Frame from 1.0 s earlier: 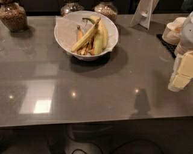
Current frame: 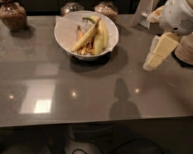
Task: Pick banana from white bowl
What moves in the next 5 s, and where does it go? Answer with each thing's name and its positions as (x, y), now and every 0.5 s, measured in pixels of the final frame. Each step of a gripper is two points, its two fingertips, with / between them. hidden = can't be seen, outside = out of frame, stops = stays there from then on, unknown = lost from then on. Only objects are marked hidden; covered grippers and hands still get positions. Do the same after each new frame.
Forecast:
robot gripper: (148, 68)/(148, 19) (124, 50)/(129, 3) (108, 41)/(114, 0) (99, 37)/(104, 0) (96, 39)/(100, 1) (94, 42)/(98, 4) (92, 45)/(96, 9) (90, 46)/(97, 10) (90, 46)/(102, 11) (90, 46)/(104, 13) (90, 46)/(105, 15)

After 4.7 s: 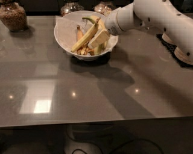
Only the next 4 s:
yellow banana: (87, 37) (87, 37) (87, 37) (87, 37) (87, 37) (86, 36) (86, 35) (88, 32) (92, 26)
robot gripper: (90, 47)/(105, 14) (90, 46)/(105, 15) (89, 44)/(103, 15) (87, 42)/(100, 16) (86, 40)/(96, 19) (87, 36)/(92, 23) (87, 34)/(91, 23) (88, 31)/(92, 20) (93, 24)/(96, 14)

